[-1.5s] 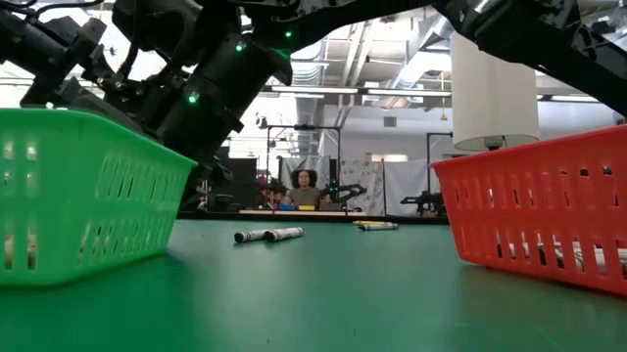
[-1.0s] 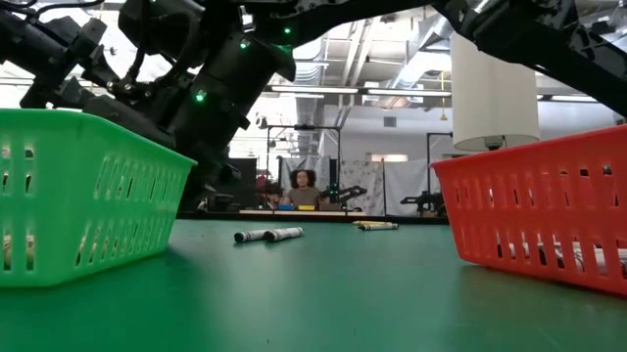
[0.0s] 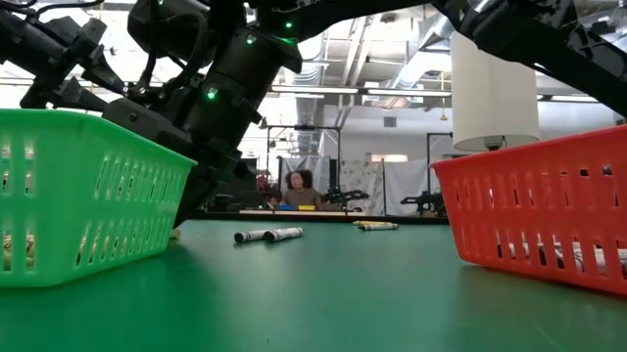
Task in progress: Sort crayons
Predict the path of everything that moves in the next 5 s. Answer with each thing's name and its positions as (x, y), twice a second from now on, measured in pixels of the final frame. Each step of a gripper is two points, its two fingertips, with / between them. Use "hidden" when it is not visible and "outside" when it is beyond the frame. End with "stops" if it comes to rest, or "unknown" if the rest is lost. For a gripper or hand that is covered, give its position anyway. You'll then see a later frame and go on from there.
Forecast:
yellow crayon: (155, 233) (142, 173) (130, 113) (72, 72) (38, 87) (29, 122) (26, 146) (25, 160) (27, 181) stops
robot's right gripper: (176, 237)/(176, 237) (184, 208)/(184, 208) (156, 120)/(157, 120) (94, 69)/(94, 69) (68, 88)/(69, 89) (61, 122)/(61, 122) (82, 136)/(82, 136) (70, 161)/(70, 161) (67, 176)/(67, 176) (71, 182)/(71, 182) (67, 180)/(69, 183)

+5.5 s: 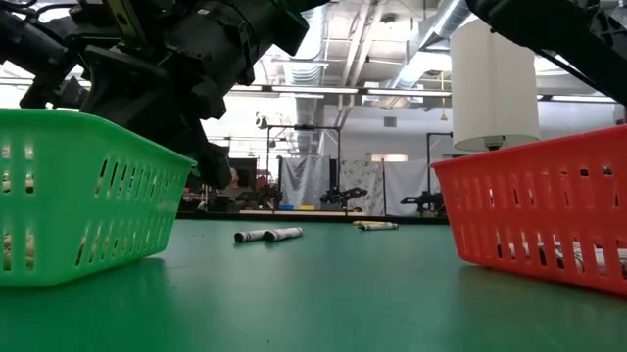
robot's right gripper: (60, 175)/(66, 180) (52, 166)/(64, 179) (72, 84)/(82, 100) (132, 87)/(138, 93) (146, 133)/(153, 136) (161, 161)/(169, 163) (151, 181)/(177, 186) (150, 211)/(176, 213) (168, 223)/(193, 223) (145, 197)/(172, 200) (145, 196)/(171, 200)

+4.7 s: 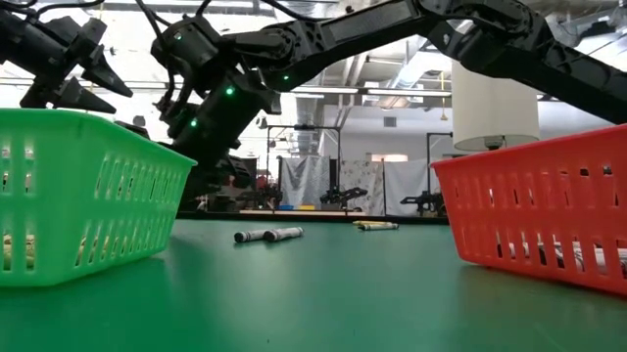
yellow crayon: hidden hidden (169, 224) (176, 224) (185, 225) (190, 218) (178, 174) (127, 124) (86, 138) (46, 153) (34, 181)
robot's right gripper: (144, 197)/(170, 201) (145, 212)/(171, 214) (155, 226)/(181, 227) (185, 238)/(200, 237) (197, 240)/(206, 240) (205, 227)/(206, 227) (191, 174)/(192, 174) (138, 110)/(138, 110) (95, 82)/(95, 82) (83, 138)/(83, 138) (101, 156)/(101, 156)

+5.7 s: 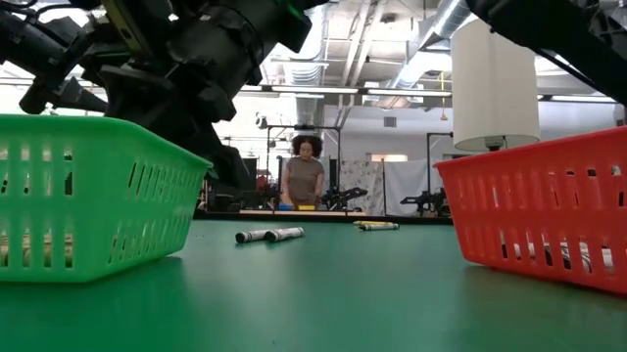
robot's right gripper: (87, 190)/(88, 191) (72, 177)/(85, 188) (65, 110)/(78, 124) outside/(197, 7) (333, 89)/(334, 91) (377, 74)/(377, 76) (397, 137)/(399, 137) (378, 199)/(387, 198) (370, 225)/(381, 223) (383, 228)/(387, 227) (385, 227)/(385, 227)

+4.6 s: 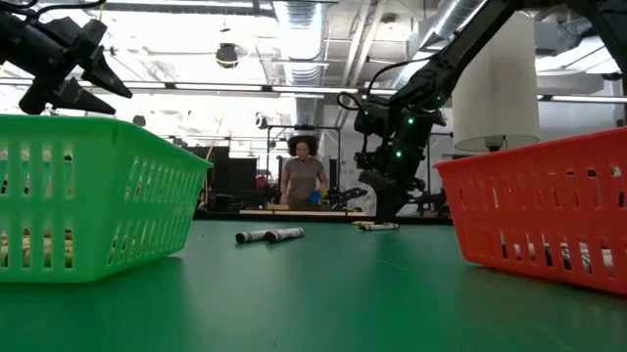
yellow crayon: (371, 224) (363, 216) (320, 177) (246, 96) (184, 54) (136, 51) (79, 103) (71, 151) (73, 135) (51, 123) (36, 134)
robot's right gripper: (385, 228)/(387, 228) (381, 224)/(382, 224) (327, 177)/(327, 177) (257, 101)/(257, 102) (184, 24)/(184, 24) (136, 50)/(136, 51) (93, 104)/(93, 105) (113, 140)/(113, 140) (120, 126)/(120, 126) (91, 122)/(91, 122) (85, 129)/(85, 129)

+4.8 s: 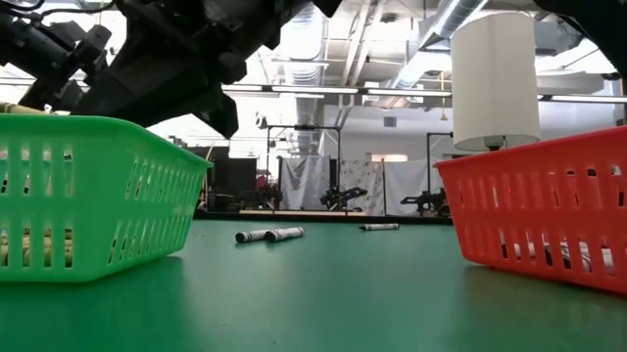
yellow crayon: (37, 116) (34, 159) (31, 166) (31, 166) (33, 197) (34, 228) (34, 235) stops
robot's right gripper: (91, 122)/(91, 123) (85, 148)/(85, 148) (73, 162)/(73, 162) (68, 157)/(72, 163) (65, 153)/(72, 164) (53, 141)/(64, 158) (177, 42)/(179, 55) (342, 65)/(339, 69) (363, 33)/(361, 36) (415, 111)/(413, 112) (392, 174)/(390, 173)

